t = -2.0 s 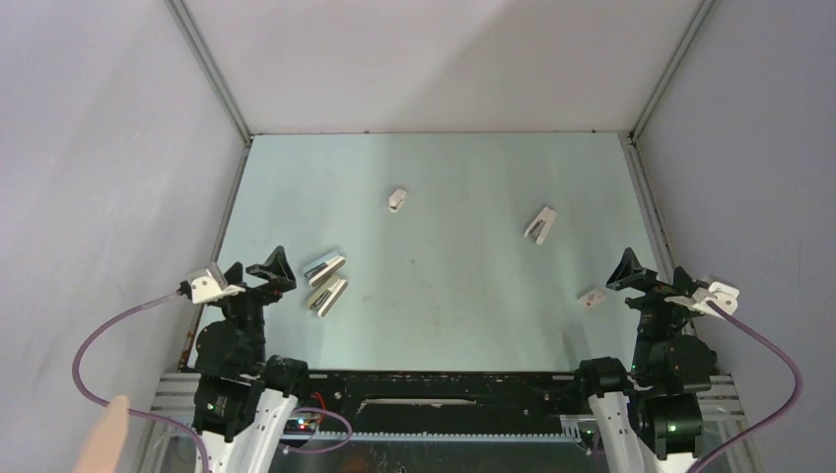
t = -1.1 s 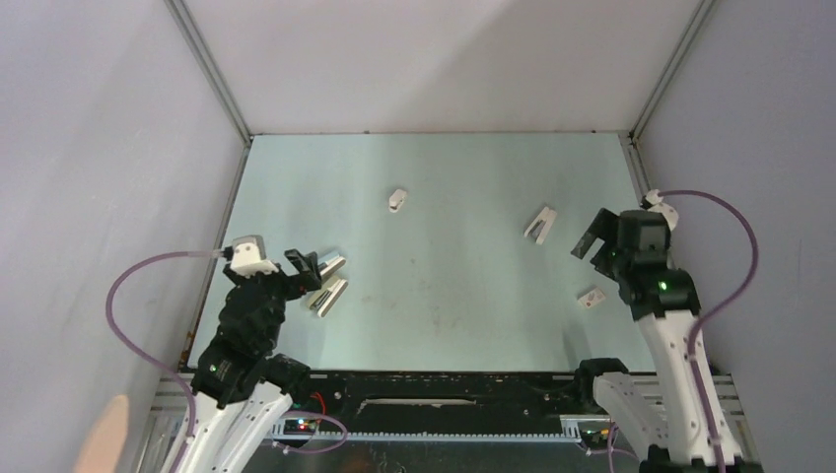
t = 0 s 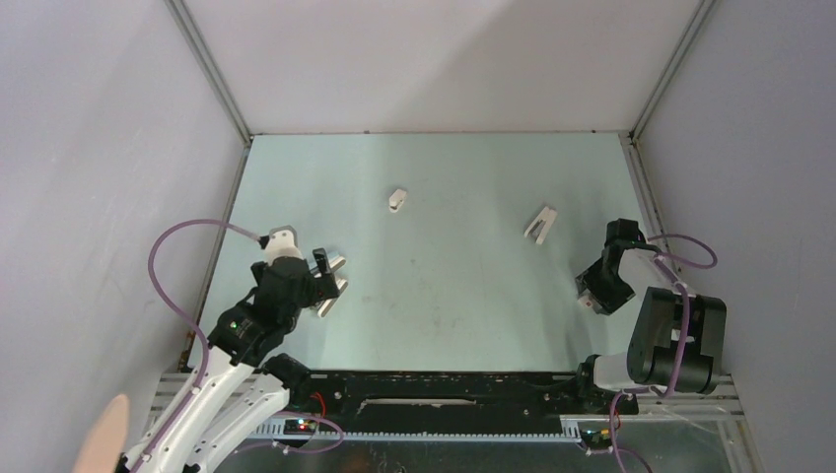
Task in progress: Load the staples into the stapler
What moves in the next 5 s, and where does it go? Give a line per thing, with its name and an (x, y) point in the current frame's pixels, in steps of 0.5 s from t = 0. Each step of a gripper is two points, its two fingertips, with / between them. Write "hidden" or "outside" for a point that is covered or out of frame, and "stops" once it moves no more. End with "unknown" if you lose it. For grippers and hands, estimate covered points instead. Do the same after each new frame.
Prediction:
white staple box sleeve: (592, 299) (563, 295) (461, 290) (451, 301) (444, 312) (444, 312) (444, 312) hidden hidden hidden hidden
robot's left gripper: (292, 283)/(331, 274) (293, 279)/(332, 272) (304, 273)/(343, 271) (321, 276)/(358, 276) (342, 281)/(377, 282) (387, 288)/(419, 307) (422, 284)/(437, 318) (439, 288)/(448, 318) (435, 282)/(448, 308) (432, 284)/(446, 309) (432, 290)/(443, 311)
robot's right gripper: (582, 293)/(598, 310) (560, 292)/(569, 298) (457, 289)/(467, 285) (439, 324)/(451, 310) (457, 324)/(472, 308) (470, 300)/(498, 291) (484, 297)/(514, 290) (492, 293)/(522, 289) (497, 289)/(523, 292) (476, 285)/(494, 291) (459, 284)/(467, 289)

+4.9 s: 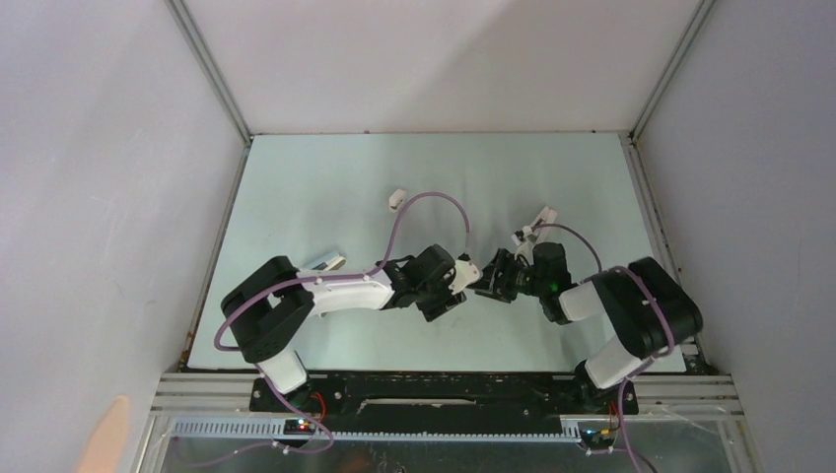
robot's left gripper: (432, 289)/(443, 310) (434, 293)/(443, 310) (437, 295)/(444, 309) (438, 297)/(444, 309) (440, 299)/(444, 309) (435, 283)/(448, 307) (423, 295)/(434, 315) (429, 302)/(435, 312) (431, 305)/(435, 315) (427, 289)/(439, 312) (413, 301)/(427, 322)
robot's right gripper: (464, 282)/(474, 288) (450, 282)/(456, 287) (447, 287)/(452, 291) (442, 295)/(446, 299) (440, 295)/(443, 297) (438, 295)/(440, 297) (439, 296)/(442, 298) (438, 298)/(441, 300) (432, 300)/(435, 302) (438, 297)/(439, 299) (439, 299)/(440, 299)

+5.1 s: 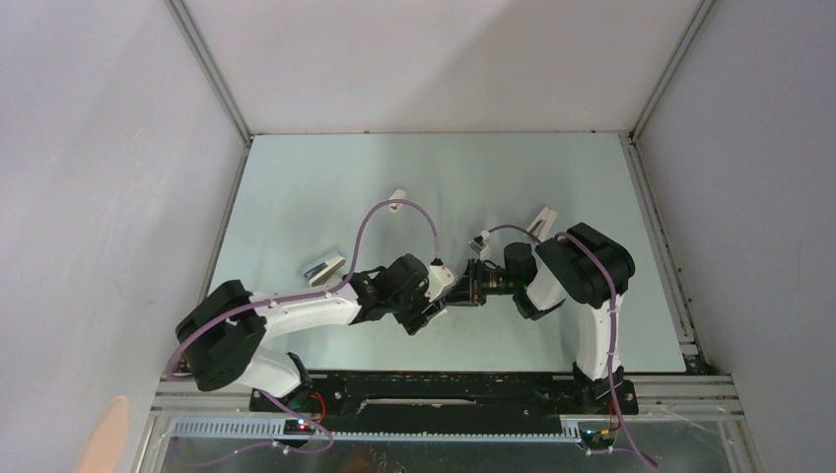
white staple box sleeve: (435, 310) (436, 310) (444, 308) (456, 300) stops
mini white stapler: (397, 200) (397, 200) (397, 200) (397, 200) (397, 200) (397, 200) (397, 200) (397, 200) (397, 200) (398, 206) (397, 237)
robot's left gripper: (413, 303)/(426, 323) (415, 311)/(423, 323) (418, 315)/(423, 323) (420, 304)/(433, 324) (392, 251)/(427, 266) (314, 273)/(350, 258) (330, 245)/(363, 231) (379, 191)/(406, 186) (391, 197)/(409, 195) (398, 200)/(403, 199) (396, 231)/(402, 231)
robot's right gripper: (439, 299)/(440, 299) (441, 300)/(441, 300) (450, 295)/(450, 295) (466, 287)/(470, 291) (492, 258)/(515, 259) (526, 248)/(556, 254) (511, 257)/(543, 258) (508, 262)/(542, 261) (508, 259)/(542, 259) (502, 264)/(535, 261) (486, 274)/(516, 266)

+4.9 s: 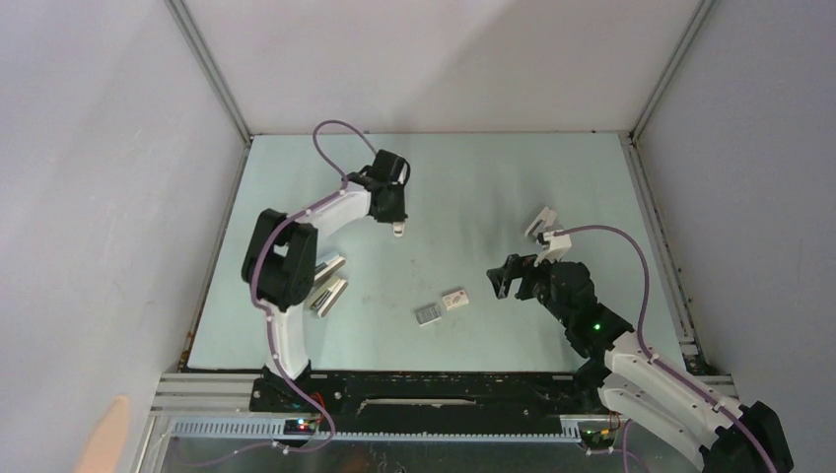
mini white stapler: (398, 225) (393, 266) (393, 274) (395, 273) (406, 264) (412, 266) (418, 269) (423, 270) (422, 273) (421, 288) (429, 273)
robot's left gripper: (397, 220)/(403, 220) (392, 264)/(398, 265) (385, 266)/(401, 268) (393, 268)/(397, 268) (402, 265)/(406, 264) (416, 271)/(420, 270) (423, 272)/(426, 271) (413, 270)/(417, 270) (406, 267)/(410, 267) (395, 253)/(397, 254) (373, 248)/(399, 245)
robot's right gripper: (489, 271)/(519, 265) (477, 283)/(507, 273) (472, 293)/(501, 281) (465, 297)/(493, 284) (439, 293)/(463, 281) (425, 290)/(440, 281) (425, 285)/(435, 280) (429, 281)/(429, 281) (431, 286)/(432, 285) (434, 309)/(435, 308) (449, 285)/(449, 285)

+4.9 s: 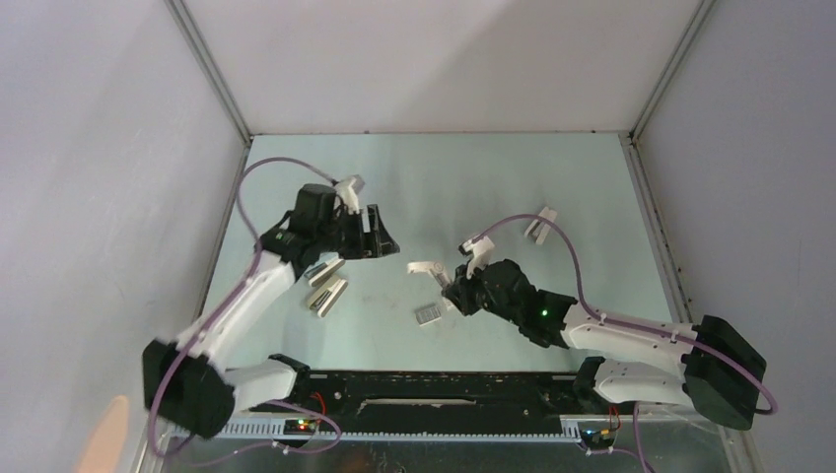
mini white stapler: (430, 273) (426, 270) (422, 268) (414, 267) (410, 270) (403, 266) (400, 265) (398, 276) stops
robot's left gripper: (375, 250)/(399, 249) (394, 260)/(420, 255) (397, 256)/(417, 248) (395, 255)/(406, 249) (396, 260)/(401, 257) (389, 254)/(395, 251) (389, 252)/(395, 249) (389, 265)/(396, 261) (376, 268)/(397, 256) (344, 254)/(381, 244) (321, 249)/(361, 253)
robot's right gripper: (445, 289)/(446, 289) (444, 290)/(444, 290) (430, 290)/(430, 290) (422, 290)/(423, 290) (418, 292)/(419, 292) (422, 288)/(444, 281) (468, 274)/(498, 268) (473, 276)/(503, 270) (467, 286)/(496, 277) (486, 269)/(515, 266) (538, 240)/(558, 246)

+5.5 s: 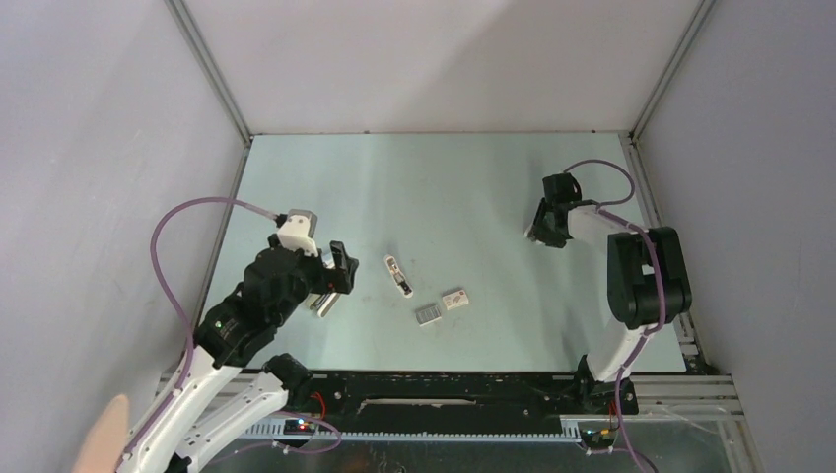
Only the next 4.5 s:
larger white stapler: (541, 225) (532, 226) (494, 228) (456, 235) (446, 242) (452, 246) (456, 242) (455, 240) (451, 242) (445, 244)
robot's left gripper: (316, 255)/(356, 260) (326, 256)/(363, 263) (370, 266)/(400, 268) (414, 259)/(437, 258) (432, 262)/(447, 262) (443, 260)/(443, 260) (431, 260)/(446, 261) (446, 260)/(456, 258) (451, 259)/(456, 258) (427, 255)/(431, 254)
robot's right gripper: (535, 238)/(546, 242) (535, 237)/(539, 239) (496, 243)/(500, 243) (461, 262)/(465, 261) (456, 273)/(460, 272) (464, 273)/(468, 271) (472, 263)/(476, 261) (464, 267)/(468, 265) (463, 268)/(467, 266) (468, 260)/(472, 257)

